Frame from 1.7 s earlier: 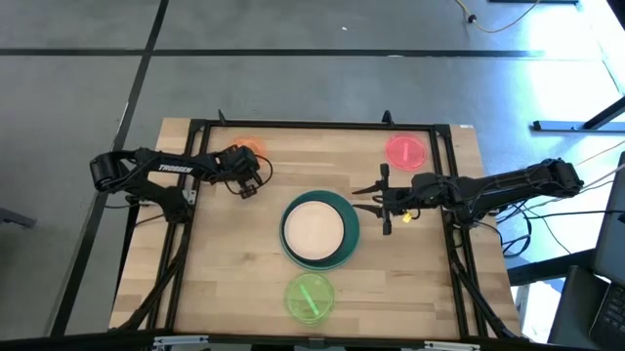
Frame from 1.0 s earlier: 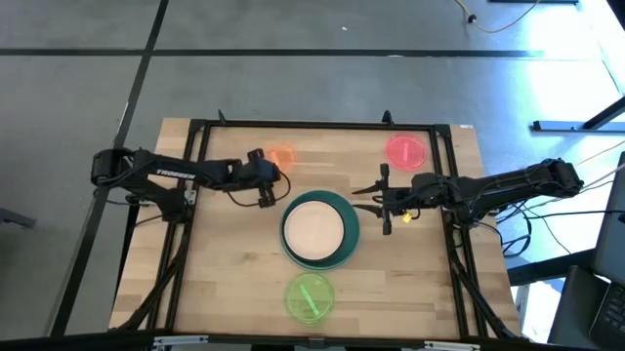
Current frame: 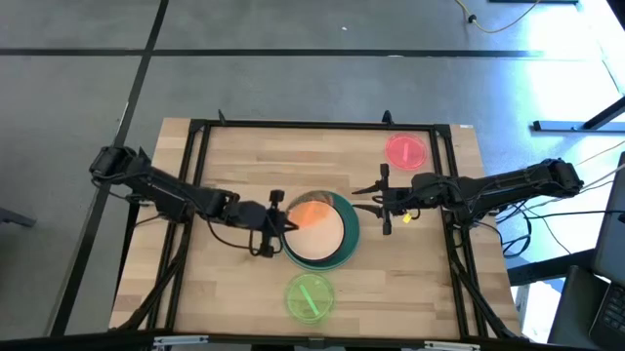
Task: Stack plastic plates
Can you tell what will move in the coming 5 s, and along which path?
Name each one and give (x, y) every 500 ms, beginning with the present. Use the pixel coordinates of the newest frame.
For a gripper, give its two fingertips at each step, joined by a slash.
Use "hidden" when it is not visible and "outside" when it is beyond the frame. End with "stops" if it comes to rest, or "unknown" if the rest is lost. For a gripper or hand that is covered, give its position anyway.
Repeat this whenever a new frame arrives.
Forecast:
translucent orange plate: (310, 209) (313, 215) (315, 221) stops
robot's left gripper: (299, 227)/(299, 228) (305, 240)/(305, 241) (306, 239)/(306, 243) (304, 234)/(303, 241) (298, 227)/(296, 234) (290, 217)/(289, 225) (283, 217)/(282, 224) stops
robot's right gripper: (352, 204)/(352, 194) (352, 204)/(352, 194) (352, 205)/(352, 194) (353, 205)/(352, 194) (353, 205)/(352, 194) (352, 203)/(353, 193) (366, 179)/(370, 171) (376, 167)/(380, 160) (387, 162)/(393, 157) (388, 159)/(393, 155) (391, 158)/(391, 157)

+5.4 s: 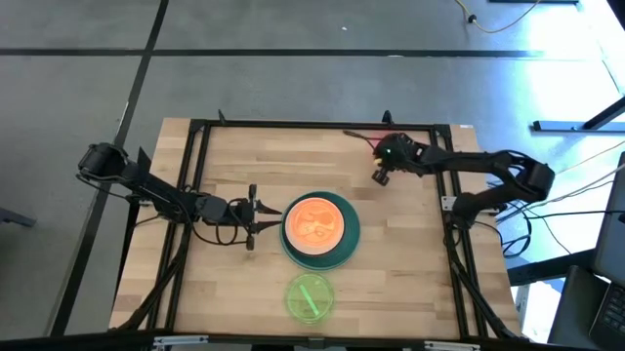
translucent pink plate: (389, 147) (347, 159) (323, 198) (317, 214) (315, 219) stops
robot's left gripper: (282, 214)/(282, 221) (282, 214)/(282, 221) (282, 214)/(282, 221) (282, 214)/(282, 221) (282, 214)/(282, 221) (279, 228)/(278, 235) (281, 261)/(280, 268) (280, 285)/(277, 292) stops
robot's right gripper: (381, 158)/(381, 158) (348, 176)/(348, 176) (334, 215)/(334, 215) (325, 232)/(325, 232) (326, 240)/(326, 240) (328, 241)/(326, 232) (337, 277)/(334, 267) (337, 297)/(338, 289) (336, 299)/(338, 292) (329, 292)/(332, 285) (326, 293)/(329, 287)

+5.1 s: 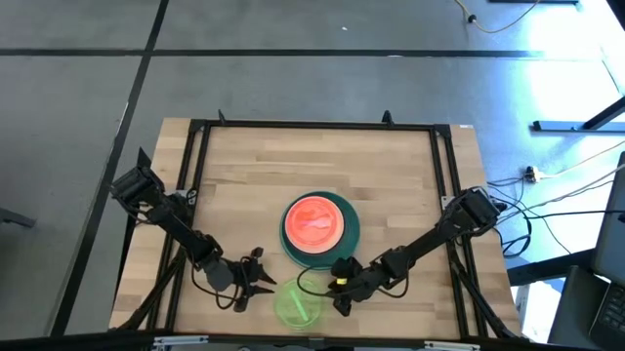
translucent green plate: (299, 303) (301, 304) (303, 307) (307, 307) (308, 307) (312, 308) (315, 304) (315, 283) (314, 243) (311, 221) (314, 216)
robot's left gripper: (276, 285)/(274, 292) (276, 301)/(273, 307) (284, 303)/(281, 310) stops
robot's right gripper: (326, 293)/(328, 287) (324, 290)/(327, 283) (324, 290)/(327, 284) (325, 293)/(328, 287) (324, 295)/(326, 288) (325, 288)/(325, 287) (324, 281)/(324, 281) (326, 266)/(326, 266) (321, 216)/(321, 216) (322, 188)/(322, 188) (329, 198)/(329, 198)

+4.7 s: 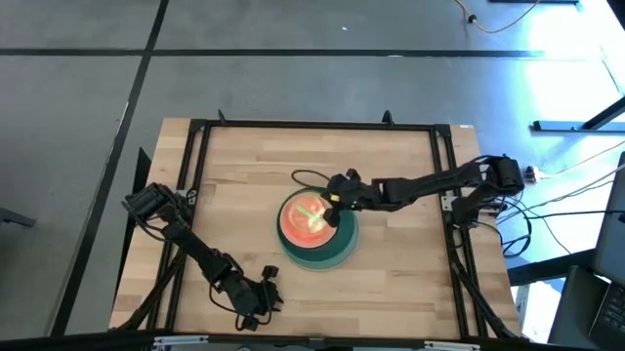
robot's left gripper: (282, 303)/(280, 310) (282, 303)/(280, 310) (282, 303)/(280, 310) (280, 301)/(278, 308) (276, 271)/(274, 279) (267, 219)/(267, 227) (256, 197)/(256, 198) (252, 193)/(252, 193) (247, 187)/(247, 187) (247, 182)/(247, 182) (247, 182)/(247, 182)
robot's right gripper: (322, 195)/(322, 195) (329, 201)/(329, 201) (333, 204)/(333, 203) (328, 206)/(331, 201) (339, 209)/(342, 203) (349, 225)/(350, 218) (362, 216)/(362, 216) (380, 213)/(380, 213) (385, 206)/(385, 206) (390, 210)/(390, 210) (390, 210)/(390, 210)

